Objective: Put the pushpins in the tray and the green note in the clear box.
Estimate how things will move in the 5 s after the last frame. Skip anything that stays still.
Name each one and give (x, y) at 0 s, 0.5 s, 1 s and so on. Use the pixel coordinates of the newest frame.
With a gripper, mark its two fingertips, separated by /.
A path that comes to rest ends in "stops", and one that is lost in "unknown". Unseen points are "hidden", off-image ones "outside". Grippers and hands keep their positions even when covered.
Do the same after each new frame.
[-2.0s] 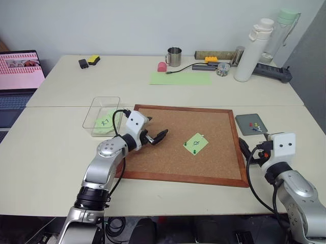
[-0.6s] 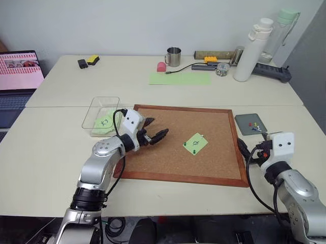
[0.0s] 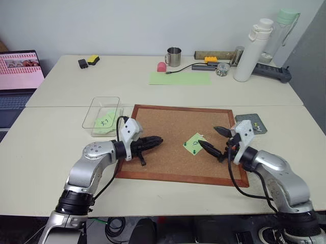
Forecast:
white pushpin: (202, 136) (202, 136) (201, 134) (199, 131) (200, 126) hidden hidden (239, 120) stops
left gripper: (161, 138)/(163, 140) (168, 147)/(169, 149) (168, 148)/(169, 149) (167, 148)/(168, 150) (167, 149)/(168, 150) stops
right gripper: (198, 140)/(213, 127) (193, 139)/(207, 128) (192, 135)/(203, 127) (193, 131)/(199, 127) (197, 124)/(199, 122) (232, 111)/(235, 109) (246, 117)/(249, 116) (239, 108)/(251, 104) (192, 148)/(200, 138) (186, 153)/(193, 144) (188, 150)/(190, 148)

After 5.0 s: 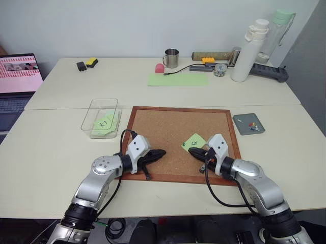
left gripper: (165, 151)/(166, 152) (166, 150)/(167, 152) (166, 151)/(167, 152) (165, 152)/(166, 153) (164, 152)/(165, 154) (165, 152)/(166, 154) (164, 152)/(165, 154) (163, 153)/(164, 155) (163, 153)/(164, 155) (163, 153)/(164, 155) (169, 140)/(174, 150)
right gripper: (188, 150)/(190, 148) (194, 131)/(196, 129) (247, 111)/(249, 109) (245, 116)/(255, 113) (213, 126)/(224, 117) (192, 138)/(202, 128) (176, 154)/(183, 142) (175, 148)/(182, 138) (177, 143)/(179, 141) (179, 123)/(181, 121) (208, 121)/(210, 119)

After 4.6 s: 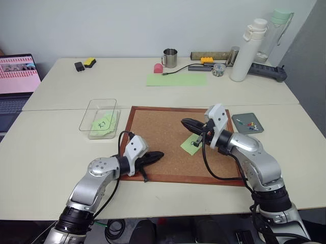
left gripper: (163, 152)/(164, 154) (171, 137)/(177, 148) (179, 121)/(190, 143) (184, 121)/(193, 145) (185, 122)/(194, 146) (186, 124)/(195, 148) (185, 124)/(194, 148) (179, 126)/(187, 147) (179, 128)/(187, 150) (181, 131)/(187, 154) (192, 135)/(196, 157)
right gripper: (181, 121)/(182, 119) (215, 120)/(216, 119) (249, 119)/(251, 118) (247, 120)/(254, 118) (245, 119)/(258, 116) (243, 119)/(261, 114) (243, 121)/(261, 115) (235, 121)/(252, 111) (217, 136)/(232, 121) (201, 149)/(213, 132) (209, 149)/(222, 133)

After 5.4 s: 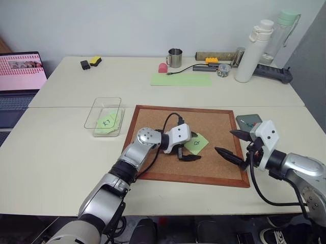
green paper note: (196, 144) (196, 144) (196, 144) (196, 144) (196, 144) (196, 144) (199, 145) (201, 144) (170, 111) (102, 102) (100, 111)
left gripper: (198, 136)/(201, 157) (199, 142)/(202, 157) (198, 146)/(200, 150) (198, 136)/(201, 144) (187, 140)/(199, 155) (191, 138)/(204, 152) (194, 142)/(205, 152) (200, 147)/(203, 149) (168, 112)/(171, 116) (103, 106)/(105, 107) (101, 115)/(104, 115)
right gripper: (214, 147)/(230, 131) (216, 149)/(231, 131) (216, 149)/(232, 133) (218, 148)/(233, 132) (215, 147)/(231, 130) (216, 149)/(232, 133) (219, 149)/(235, 133) (220, 149)/(236, 132) (201, 137)/(214, 116) (176, 138)/(184, 113) (176, 137)/(184, 112)

